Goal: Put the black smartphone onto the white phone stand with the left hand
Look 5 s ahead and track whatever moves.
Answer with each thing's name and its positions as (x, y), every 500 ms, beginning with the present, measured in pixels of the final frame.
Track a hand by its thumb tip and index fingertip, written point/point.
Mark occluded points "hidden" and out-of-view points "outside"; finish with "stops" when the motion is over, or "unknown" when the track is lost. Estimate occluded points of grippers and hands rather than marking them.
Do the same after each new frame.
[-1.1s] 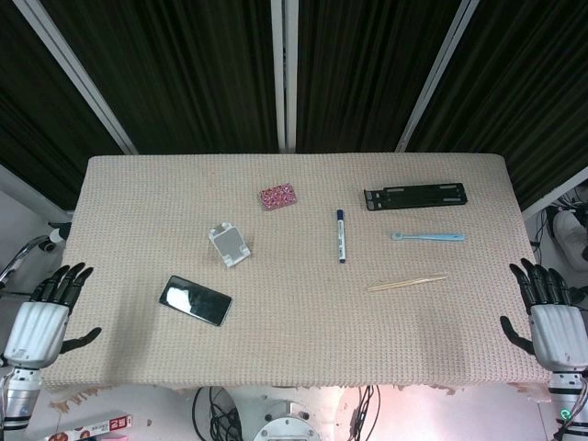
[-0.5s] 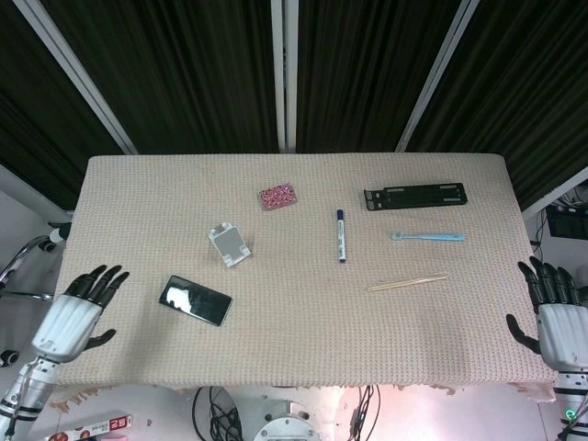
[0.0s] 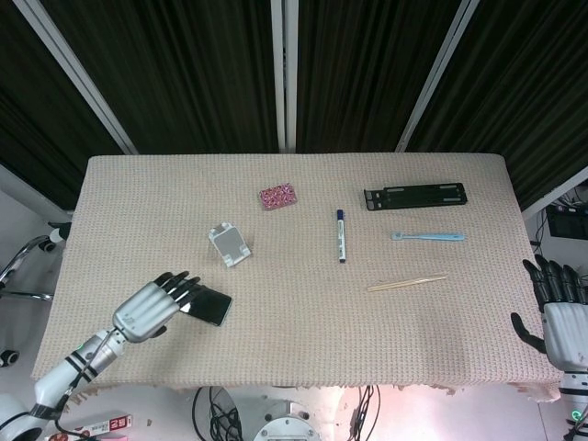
black smartphone: (196, 300) (196, 300) (196, 300) (196, 300) (195, 300) (195, 301) (196, 301) (192, 298) (179, 274) (174, 235) (208, 236)
left hand: (166, 328)/(204, 289) (170, 322)/(208, 283) (173, 317)/(207, 282) (180, 314)/(209, 283) (181, 312)/(208, 283) (181, 312)/(207, 283) (180, 313)/(206, 283) (178, 311)/(202, 280) (166, 288)/(191, 259) (165, 249)/(193, 227) (196, 249)/(231, 228)
right hand: (514, 314)/(525, 261) (526, 312)/(539, 258) (523, 314)/(533, 260) (522, 316)/(532, 262) (521, 316)/(531, 263) (521, 316)/(529, 264) (519, 317)/(526, 265) (518, 318)/(526, 265) (523, 318)/(533, 266) (528, 318)/(540, 266) (535, 320)/(548, 267)

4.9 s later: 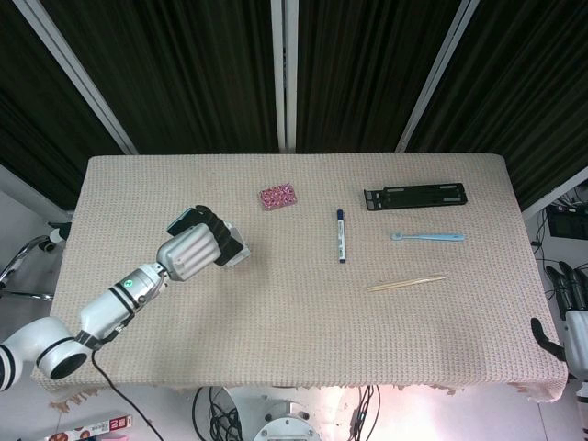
black smartphone: (205, 237) (221, 231) (223, 234) (229, 239) (230, 237) stops
left hand: (194, 251)/(228, 231) (203, 243)/(242, 219) (201, 242)/(243, 216) (206, 243)/(246, 218) (207, 242)/(246, 215) (207, 242)/(246, 216) (208, 242)/(246, 216) (209, 242)/(243, 212) (204, 244)/(236, 208) (177, 263)/(195, 216) (119, 312)/(110, 247)
right hand: (535, 320)/(548, 267) (537, 319)/(551, 267) (537, 320)/(552, 268) (539, 318)/(555, 266) (540, 319)/(555, 267) (540, 319)/(554, 267) (541, 319)/(556, 267) (542, 320)/(556, 268) (545, 320)/(559, 269) (551, 322)/(567, 271) (544, 332)/(558, 279)

